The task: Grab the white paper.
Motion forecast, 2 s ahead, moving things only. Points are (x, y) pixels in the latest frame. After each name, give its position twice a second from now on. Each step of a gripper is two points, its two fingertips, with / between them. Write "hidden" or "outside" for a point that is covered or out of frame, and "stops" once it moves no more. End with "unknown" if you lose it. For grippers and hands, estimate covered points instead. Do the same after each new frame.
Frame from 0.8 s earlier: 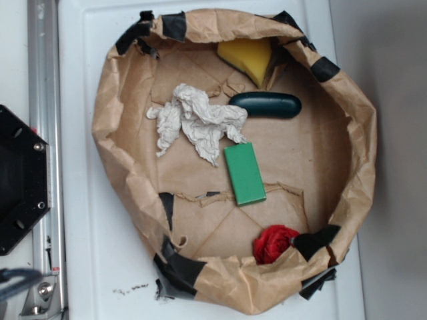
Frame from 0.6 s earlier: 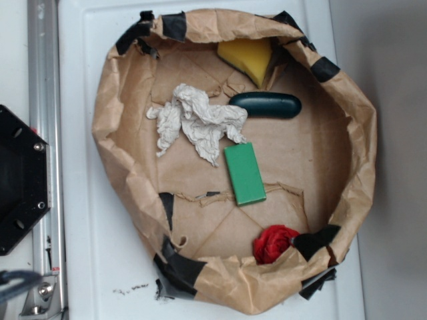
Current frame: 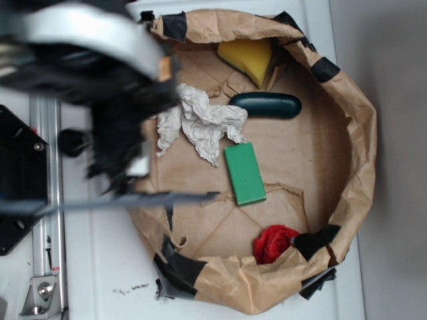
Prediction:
crumpled white paper: (197, 122) (197, 122) (196, 122) (225, 120) (274, 116)
robot's right gripper: (141, 96)/(136, 176) (240, 88)/(238, 150) (203, 117)/(196, 173) (207, 119)/(206, 159) (235, 137)/(236, 162)

